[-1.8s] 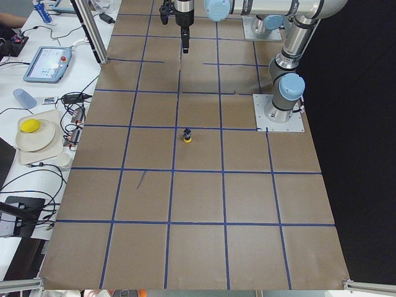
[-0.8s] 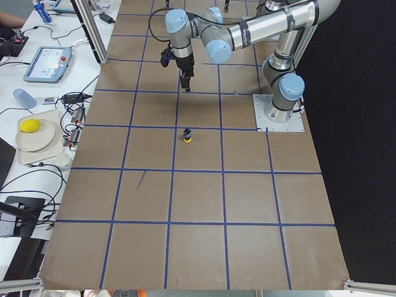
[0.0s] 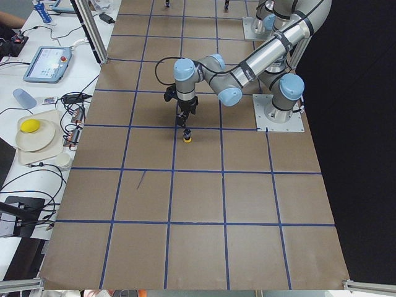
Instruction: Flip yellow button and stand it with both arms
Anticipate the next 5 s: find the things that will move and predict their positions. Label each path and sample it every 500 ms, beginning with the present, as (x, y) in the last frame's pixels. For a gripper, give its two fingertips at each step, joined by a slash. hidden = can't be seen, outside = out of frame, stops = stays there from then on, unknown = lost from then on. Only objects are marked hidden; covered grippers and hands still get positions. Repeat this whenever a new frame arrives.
robot's left gripper: (184, 131)/(193, 119) (184, 138)/(193, 125) (183, 139)/(191, 127) (179, 142)/(188, 132) (182, 139)/(188, 132) (183, 128)/(187, 122) (186, 97)/(188, 90) (187, 54)/(188, 46) (188, 22)/(188, 13) (189, 5)/outside outside

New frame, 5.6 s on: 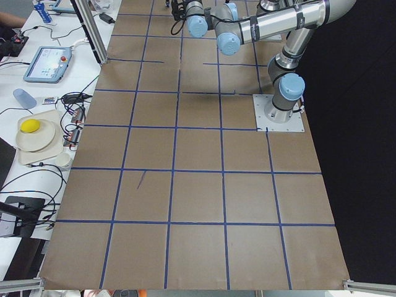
robot's left gripper: outside outside outside outside outside (192, 1)/outside (191, 8)/outside (191, 24)/(189, 6) (184, 51)/(183, 35) (181, 56)/(183, 44) (183, 52)/(185, 40)

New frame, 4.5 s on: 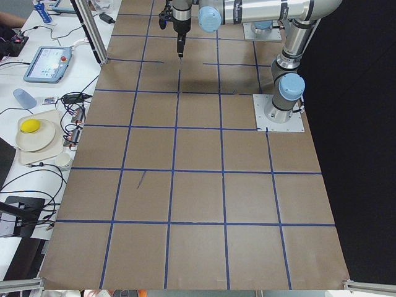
robot's right gripper: outside outside outside outside outside outside (191, 1)/outside outside outside outside outside

